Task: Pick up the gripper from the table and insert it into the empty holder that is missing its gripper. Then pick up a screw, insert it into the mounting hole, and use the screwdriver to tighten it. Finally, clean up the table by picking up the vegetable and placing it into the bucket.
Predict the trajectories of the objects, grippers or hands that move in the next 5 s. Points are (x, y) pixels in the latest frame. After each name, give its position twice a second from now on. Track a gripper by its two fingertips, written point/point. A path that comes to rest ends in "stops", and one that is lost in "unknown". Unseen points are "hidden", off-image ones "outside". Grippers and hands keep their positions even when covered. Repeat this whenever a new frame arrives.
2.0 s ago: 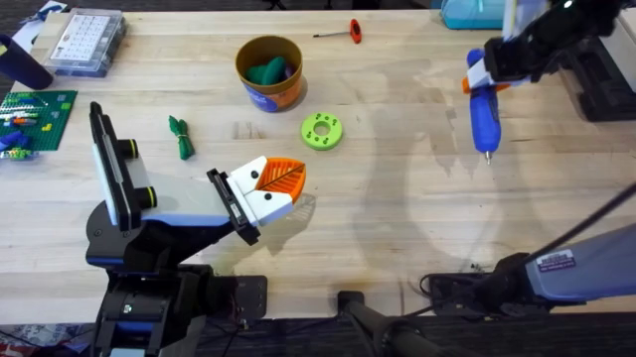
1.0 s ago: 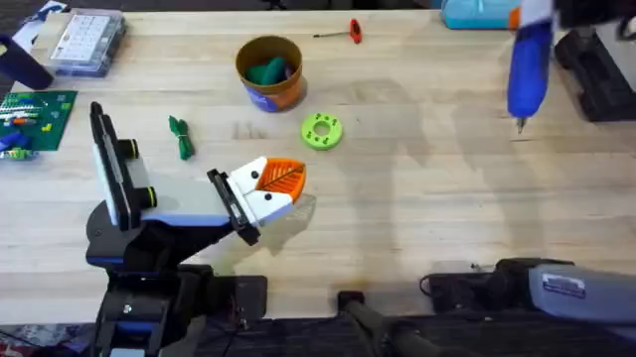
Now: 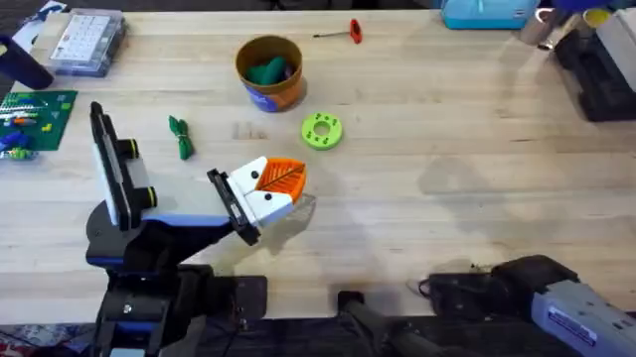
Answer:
blue electric screwdriver: (572, 3) hidden hidden (322, 4) (281, 17) (261, 21) (235, 35) (210, 44) (198, 55) (191, 67) (192, 72)
robot's right gripper: outside outside outside outside outside outside outside outside (150, 5)/(150, 2) (159, 60)/(159, 57) (160, 64)/(160, 62)

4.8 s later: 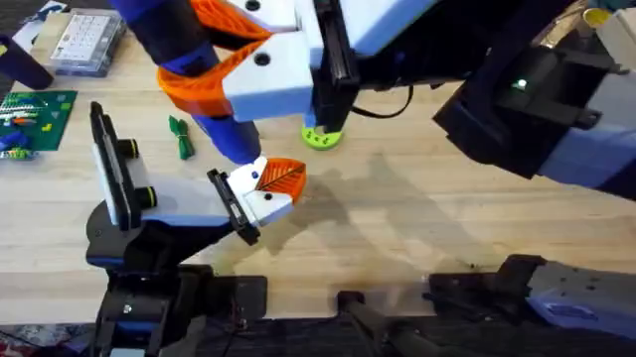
blue electric screwdriver: (193, 70) (190, 74) (187, 79) (188, 83) (191, 88) (196, 91) (201, 86) (224, 54) (265, 26) (349, 26) (380, 35)
robot's right gripper: (158, 58)/(157, 55) (161, 72)/(161, 70) (165, 82)/(165, 80) (166, 87)/(166, 85) (172, 92)/(172, 90) (178, 96)/(178, 94) (173, 90)/(173, 88) outside outside outside (361, 25)/(361, 24)

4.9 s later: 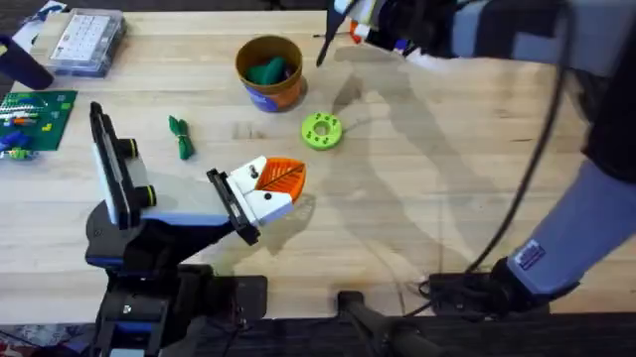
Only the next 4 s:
blue electric screwdriver: (380, 35) hidden hidden hidden (368, 46) stops
small black screw: (253, 172) (253, 172) (253, 172) (253, 172) (253, 172) (236, 152) (223, 138) hidden hidden
robot's right gripper: (362, 13)/(363, 12) (359, 41)/(360, 40) (357, 56)/(369, 13) stops

